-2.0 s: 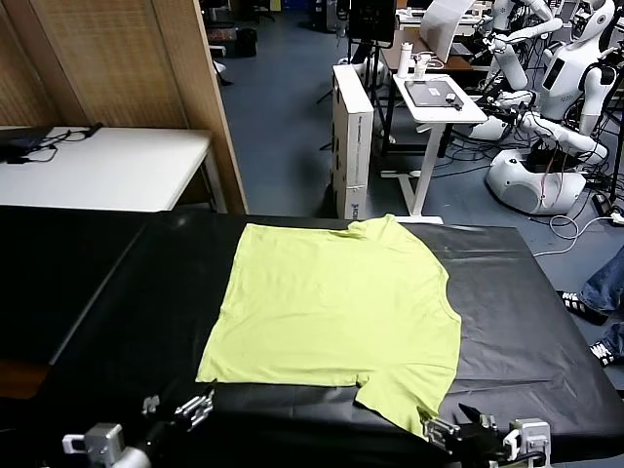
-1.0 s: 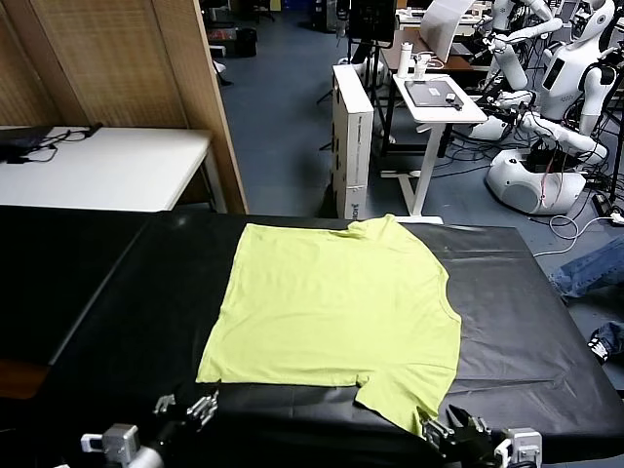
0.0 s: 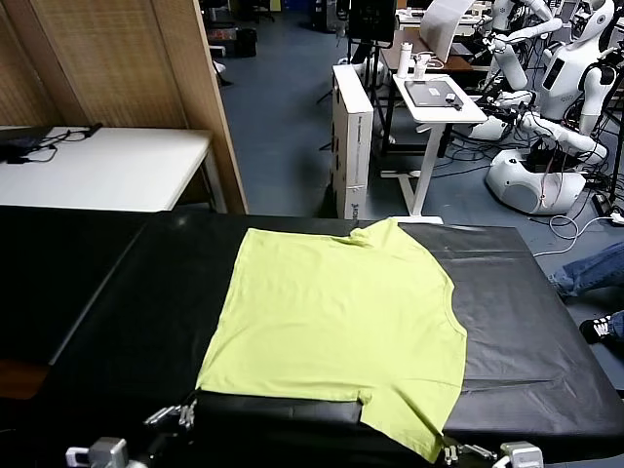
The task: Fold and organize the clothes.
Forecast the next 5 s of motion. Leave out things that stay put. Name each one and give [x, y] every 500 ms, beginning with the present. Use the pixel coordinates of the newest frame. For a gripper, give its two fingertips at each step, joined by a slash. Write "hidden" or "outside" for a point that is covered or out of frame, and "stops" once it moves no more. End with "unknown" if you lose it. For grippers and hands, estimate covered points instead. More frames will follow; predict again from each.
lime green T-shirt: [343, 324] [342, 316] [340, 297] [340, 290] [340, 287] [339, 284] [339, 284] [339, 284] [339, 284] [339, 285] [331, 299]
robot's left gripper: [198, 389]/[202, 389] [200, 365]/[204, 364] [209, 323]/[213, 323] [219, 312]/[222, 312] [221, 299]/[225, 300] [225, 290]/[228, 290] [212, 290]/[238, 291] [205, 322]/[241, 323] [207, 326]/[243, 326] [220, 325]/[232, 325] [205, 330]/[209, 330]
robot's right gripper: [442, 426]/[438, 426] [434, 350]/[430, 351] [439, 302]/[436, 303] [429, 283]/[426, 283] [433, 280]/[430, 280] [438, 283]/[429, 283] [453, 302]/[418, 307] [477, 317]/[441, 325] [468, 333]/[454, 336] [460, 338]/[457, 338] [452, 360]/[448, 361]

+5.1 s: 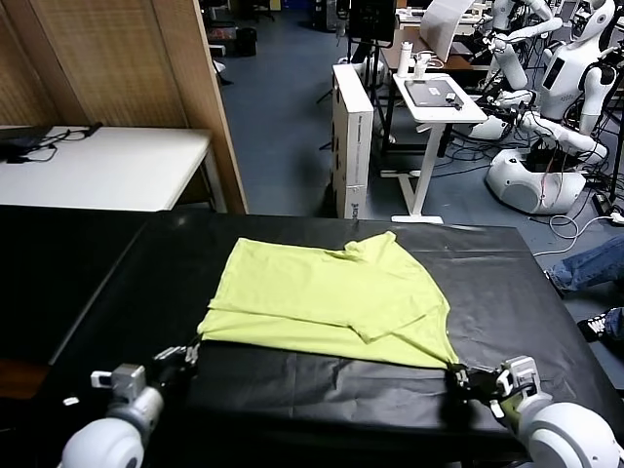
lime green T-shirt: [330, 302] [310, 314] stops
robot's left gripper: [201, 334]/[204, 334] [176, 361]/[179, 361] [163, 365]/[177, 366] [143, 350]/[185, 353] [168, 287]/[205, 285] [197, 251]/[229, 252] [191, 248]/[222, 247] [192, 256]/[222, 254] [200, 259]/[219, 258] [210, 260]/[213, 260] [211, 253]/[214, 253]
robot's right gripper: [448, 362]/[445, 363] [439, 369]/[436, 370] [450, 368]/[413, 383] [446, 325]/[409, 338] [428, 273]/[397, 280] [414, 251]/[384, 257] [402, 249]/[373, 255] [397, 252]/[369, 258] [384, 256]/[368, 260] [376, 258]/[374, 259] [382, 241]/[379, 241]

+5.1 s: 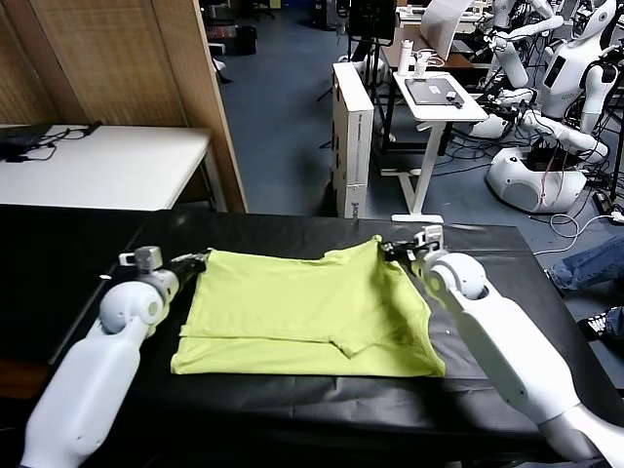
lime green T-shirt: [307, 315] [307, 324] [306, 332] [305, 338] [305, 338] [305, 338] [305, 338] [305, 338] [305, 330] stops
robot's left gripper: [209, 251]/[212, 251] [188, 265]/[191, 265] [176, 287]/[179, 287] [169, 322]/[173, 322] [164, 335]/[186, 337] [153, 310]/[191, 311] [171, 306]/[206, 305] [183, 302]/[201, 302] [187, 295]/[190, 295] [183, 290]/[191, 289] [161, 304]/[194, 297]
robot's right gripper: [384, 240]/[381, 241] [395, 255]/[393, 256] [402, 295]/[399, 297] [406, 325]/[403, 326] [421, 316]/[389, 332] [432, 287]/[399, 299] [430, 286]/[397, 294] [414, 294]/[411, 295] [418, 287]/[415, 287] [429, 284]/[403, 287] [437, 258]/[403, 267]

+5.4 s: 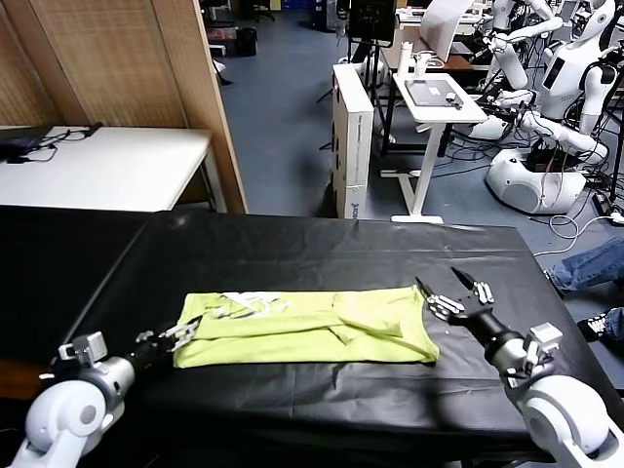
lime green T-shirt: [305, 328] [305, 328] [305, 328] [307, 328] [281, 328] [249, 328] [284, 326] [294, 325] [299, 326] stops
robot's left gripper: [172, 322]/[203, 316] [174, 331]/[206, 325] [183, 333]/[213, 327] [196, 331]/[206, 329] [180, 325]/[183, 325] [137, 310]/[141, 309] [241, 311]/[245, 310] [305, 298]/[309, 297] [327, 302]/[330, 301] [334, 307]/[338, 306] [333, 318]/[363, 315]
robot's right gripper: [456, 266]/[419, 275] [461, 278]/[424, 286] [460, 277]/[423, 285] [456, 280]/[419, 290] [456, 282]/[419, 290] [451, 288]/[413, 296] [468, 306]/[429, 312] [475, 315]/[434, 320] [472, 317]/[432, 322] [469, 318]/[429, 324] [444, 315]/[406, 327]

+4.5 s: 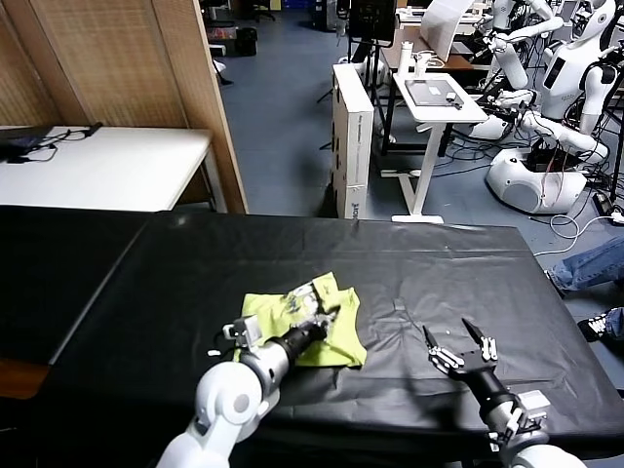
lime green T-shirt: [299, 327] [302, 328] [302, 328] [302, 328] [302, 328] [303, 328] [305, 329] [306, 330] [306, 330] [307, 330] [281, 329]
robot's left gripper: [334, 307]/[338, 306] [333, 318]/[363, 315] [265, 294]/[300, 297] [214, 306]/[252, 307] [213, 312]/[251, 313] [214, 315]/[251, 316] [214, 317]/[251, 317] [212, 314]/[249, 313] [225, 317]/[260, 312] [234, 322]/[268, 316] [255, 322]/[259, 321]
robot's right gripper: [469, 318]/[429, 324] [444, 315]/[406, 327] [411, 292]/[376, 310] [371, 304]/[341, 329] [373, 327]/[347, 354] [364, 345]/[350, 360] [365, 357]/[362, 360] [387, 338]/[355, 364] [399, 314]/[363, 336] [402, 310]/[366, 332] [403, 311]/[367, 332]

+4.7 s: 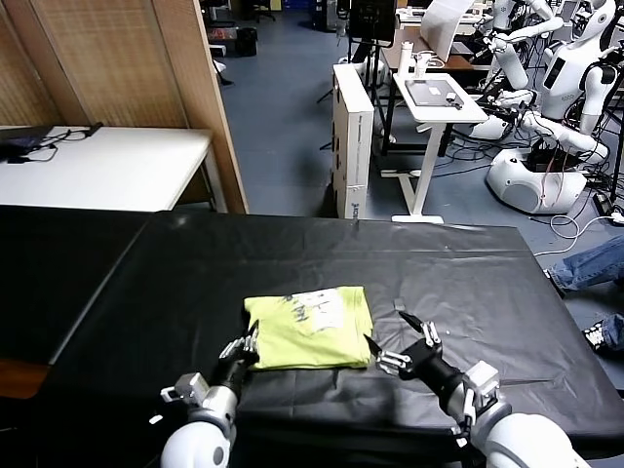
lime green T-shirt: [308, 330] [264, 329] [189, 317] [170, 312] [221, 323] [231, 326] [242, 329] [258, 329] [281, 326] [304, 322] [318, 320]
robot's left gripper: [243, 323]/[265, 318] [246, 318]/[250, 316] [173, 306]/[177, 306] [115, 270]/[121, 270] [255, 308]/[260, 308] [257, 301]/[288, 302] [217, 294]/[255, 297] [204, 301]/[243, 301] [198, 300]/[237, 300] [201, 300]/[240, 299] [191, 295]/[230, 294]
robot's right gripper: [402, 310]/[366, 332] [407, 310]/[370, 330] [415, 313]/[379, 329] [414, 319]/[378, 335] [411, 327]/[375, 342] [387, 330]/[352, 342] [325, 321]/[292, 333] [306, 326]/[285, 333] [327, 324]/[324, 324] [374, 313]/[371, 314] [403, 308]/[369, 320]

